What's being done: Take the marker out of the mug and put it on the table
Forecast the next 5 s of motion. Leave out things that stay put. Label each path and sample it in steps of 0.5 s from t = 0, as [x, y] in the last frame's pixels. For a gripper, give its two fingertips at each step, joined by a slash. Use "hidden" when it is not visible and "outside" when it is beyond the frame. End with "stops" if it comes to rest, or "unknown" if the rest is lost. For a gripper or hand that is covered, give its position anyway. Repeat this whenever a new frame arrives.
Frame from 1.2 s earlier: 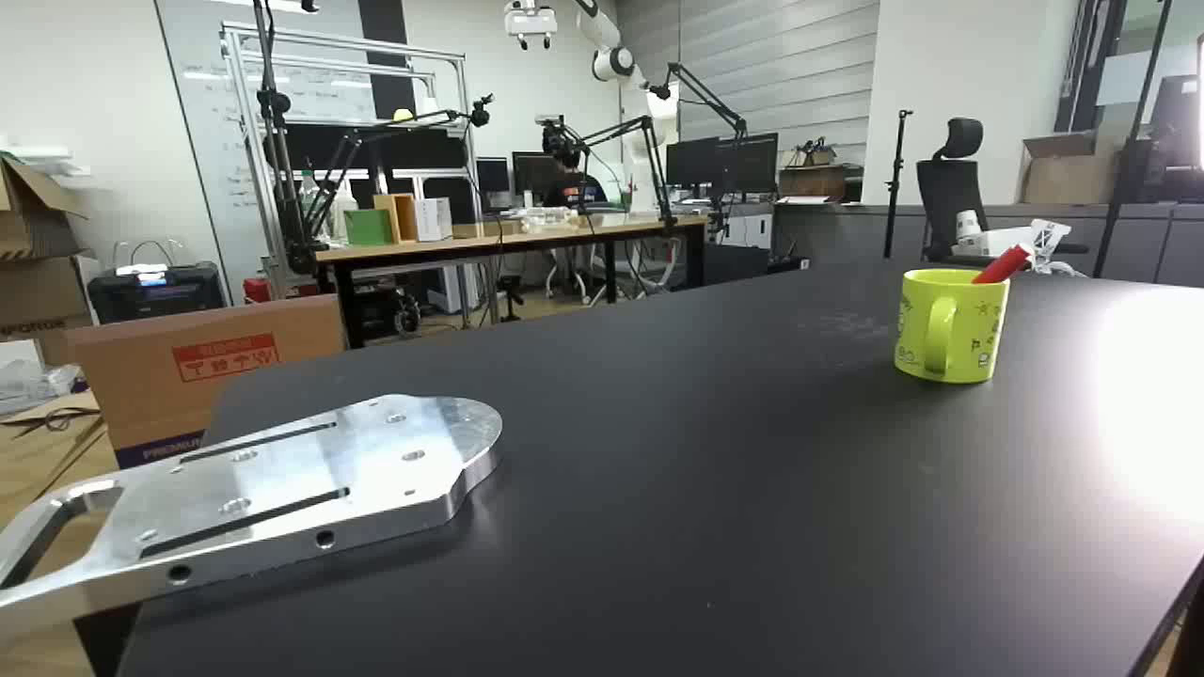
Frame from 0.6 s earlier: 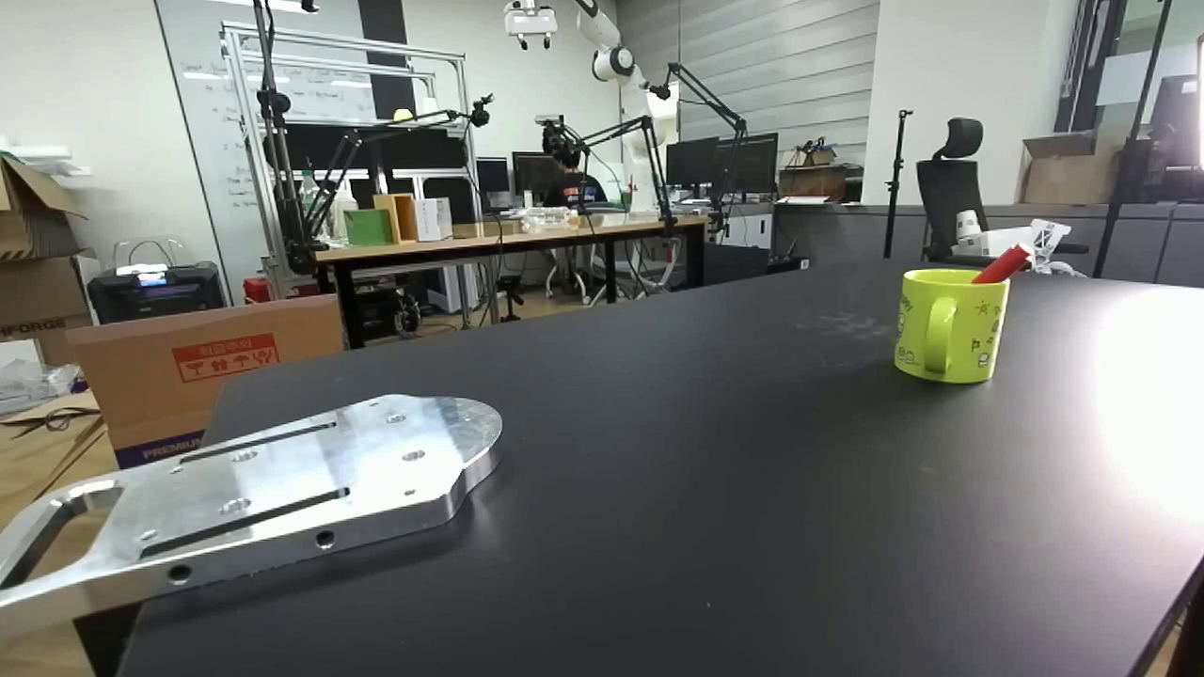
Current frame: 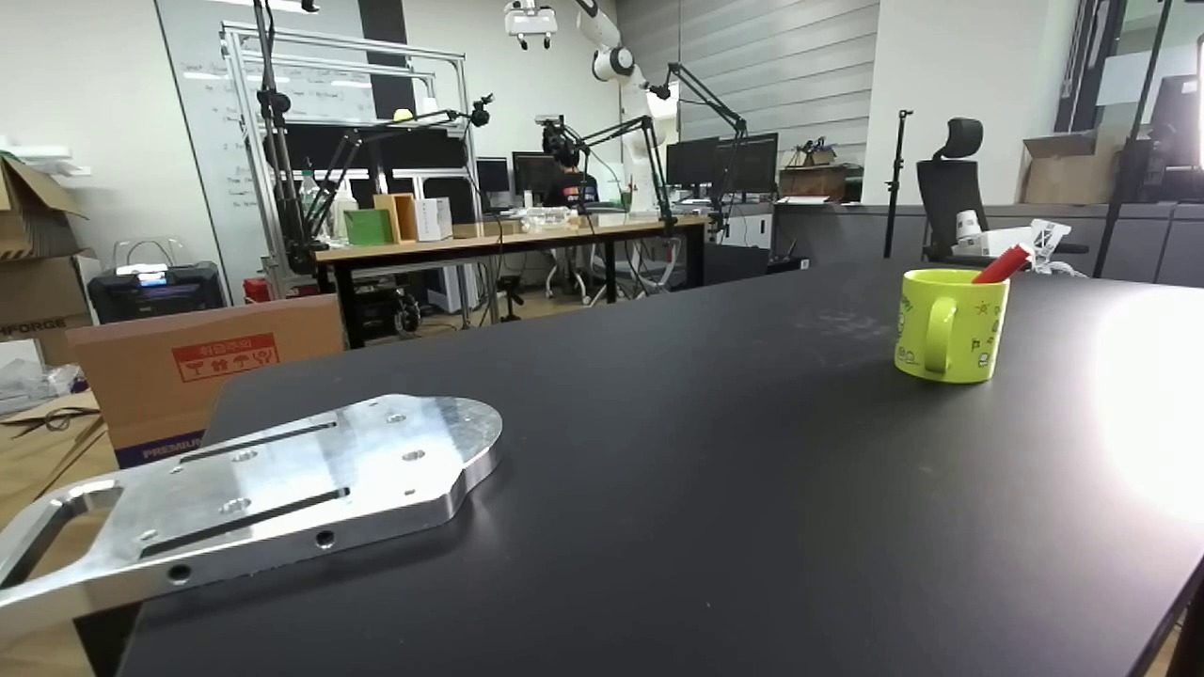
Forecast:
marker with red cap: [971, 299] [971, 299] [971, 299] [971, 299] [971, 299] [971, 299] [959, 296] [939, 274] [919, 240] [914, 170] [917, 180]
lime green mug: [950, 325] [950, 325] [950, 325] [950, 325] [950, 325] [950, 325] [940, 324] [922, 322] [904, 319] stops
gripper: outside [1041, 110]/[1033, 96] [1015, 195]/[1008, 191] [1088, 240]/[1080, 238] [1101, 273]/[1079, 265] [1050, 293]/[1023, 284] [1034, 308]/[1022, 304] [1016, 294]/[1013, 293] [995, 240]/[992, 238] [992, 147]/[988, 144] [961, 194]/[957, 193]

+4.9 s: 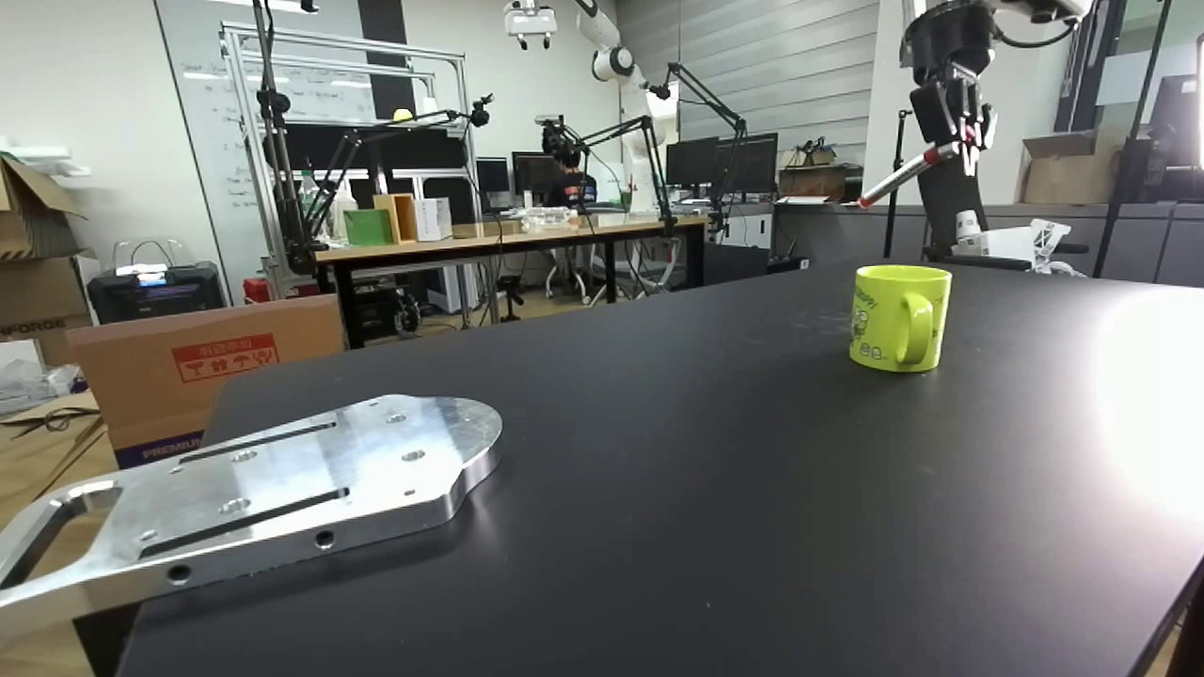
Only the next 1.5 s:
marker with red cap: [912, 171] [948, 237] [975, 290] [978, 311]
gripper: [961, 184]/[957, 183] [977, 264]/[973, 264] [1003, 319]/[997, 319] [1016, 311]/[987, 314]

